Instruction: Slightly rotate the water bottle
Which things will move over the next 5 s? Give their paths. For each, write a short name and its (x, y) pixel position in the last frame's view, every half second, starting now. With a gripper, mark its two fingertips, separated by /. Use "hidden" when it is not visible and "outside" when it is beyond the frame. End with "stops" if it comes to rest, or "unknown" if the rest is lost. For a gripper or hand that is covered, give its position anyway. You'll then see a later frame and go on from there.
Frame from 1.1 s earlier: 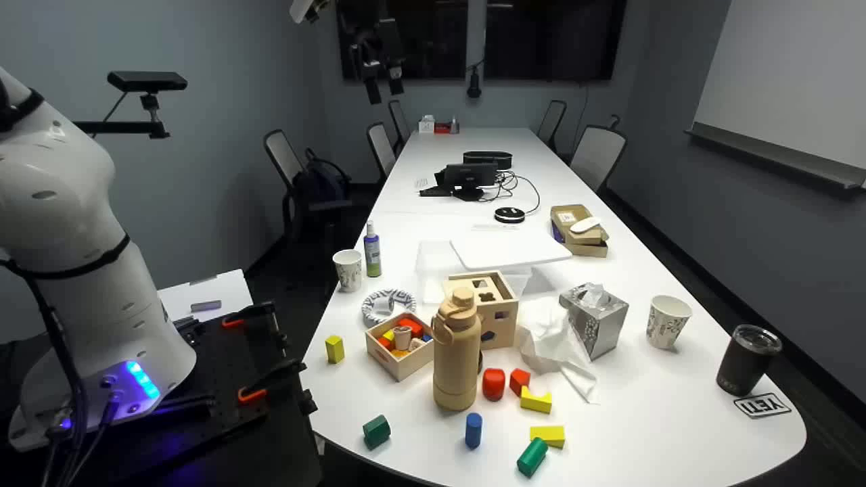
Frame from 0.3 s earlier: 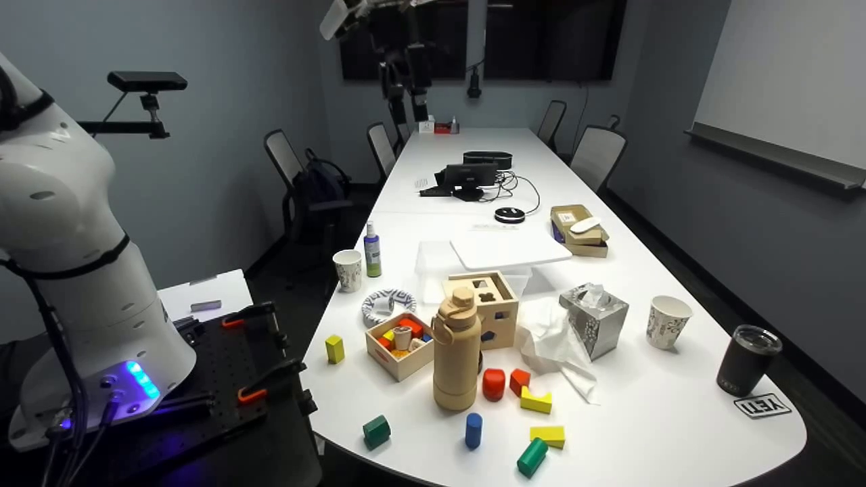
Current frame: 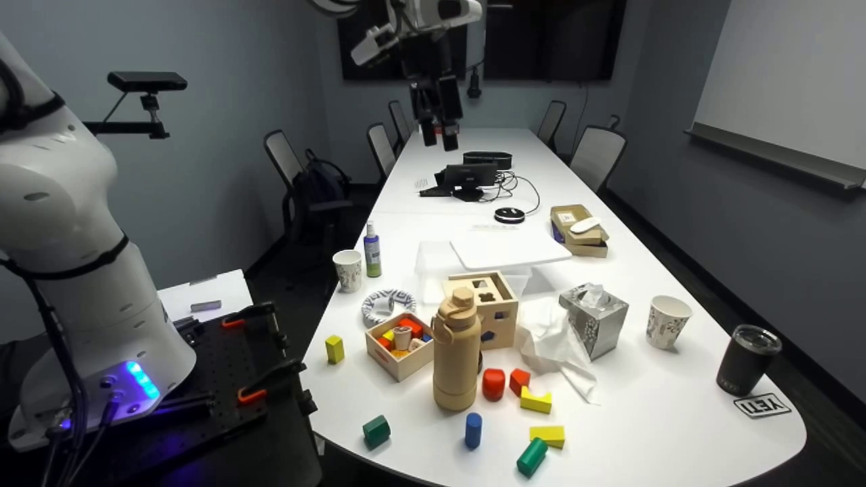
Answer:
gripper: (453, 149)/(433, 144) (473, 215)/(453, 200) (463, 262)/(444, 242) (470, 291)/(451, 270) (484, 307)/(463, 286) (482, 311)/(462, 289) (482, 310)/(461, 288) (478, 305)/(459, 285) (470, 303)/(461, 292) (470, 304)/(461, 293) (473, 306)/(467, 295)

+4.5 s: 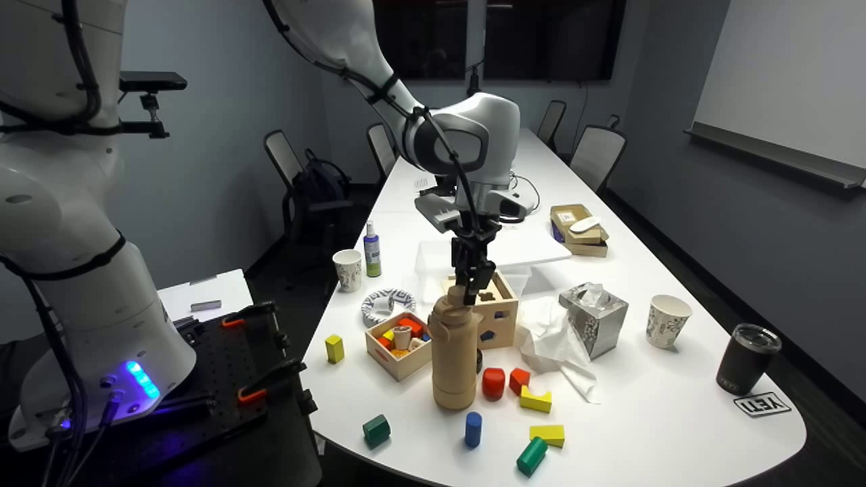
tan water bottle: (455, 350) (457, 353) (459, 356) (461, 358) (460, 359) (459, 360) (458, 356) (457, 353) (459, 357) (462, 362) (464, 367)
gripper: (470, 304)/(461, 293) (473, 307)/(468, 296) (474, 309)/(472, 298) (474, 311)/(476, 300) (472, 311)/(479, 301) (470, 311)/(481, 303) (468, 308)/(480, 301) (463, 297)/(470, 289) (465, 291)/(467, 280) stops

